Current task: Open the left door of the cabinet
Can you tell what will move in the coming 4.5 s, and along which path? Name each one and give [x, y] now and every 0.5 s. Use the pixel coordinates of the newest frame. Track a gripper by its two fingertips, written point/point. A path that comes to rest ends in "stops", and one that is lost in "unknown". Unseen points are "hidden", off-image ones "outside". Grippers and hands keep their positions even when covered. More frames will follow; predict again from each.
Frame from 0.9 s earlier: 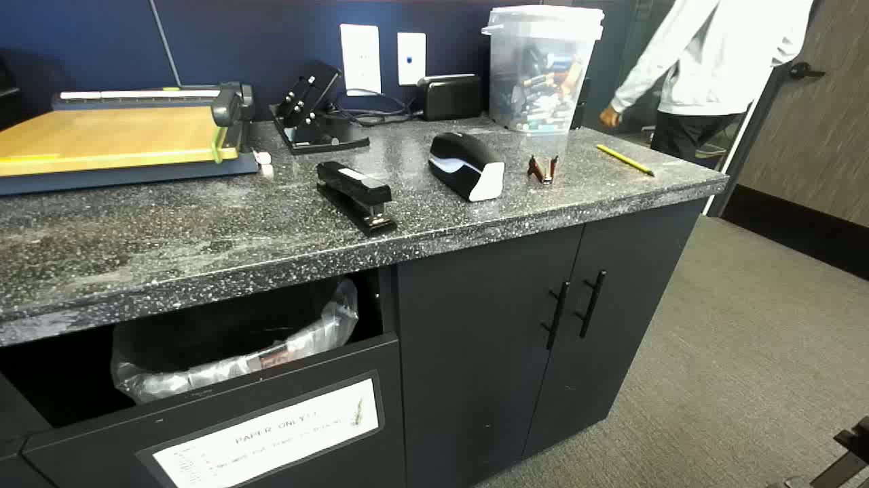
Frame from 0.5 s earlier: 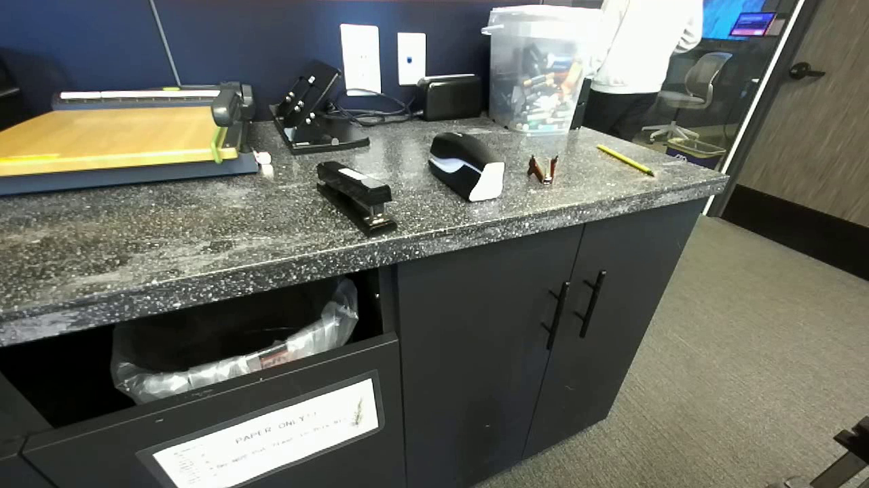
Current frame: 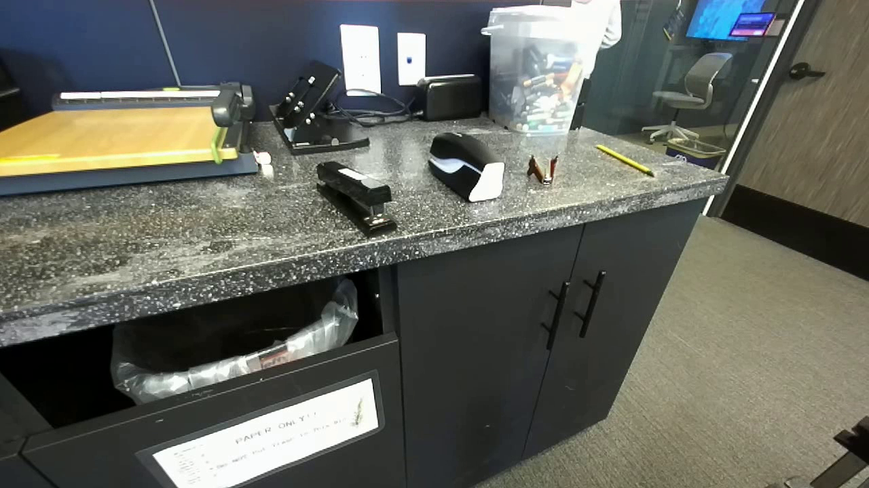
black cabinet door with bar handle: [479, 357] [479, 357] [479, 357] [479, 357] [479, 357] [479, 357] [479, 357] [480, 357] [480, 366] [466, 392]
gripper: outside [806, 131]/[730, 121] [711, 250]/[644, 254] [657, 294]/[599, 299] [633, 310]/[580, 315] [593, 309]/[543, 312] [577, 300]/[537, 303] [562, 300]/[548, 302] [576, 319]/[567, 321] [602, 400]/[590, 403]

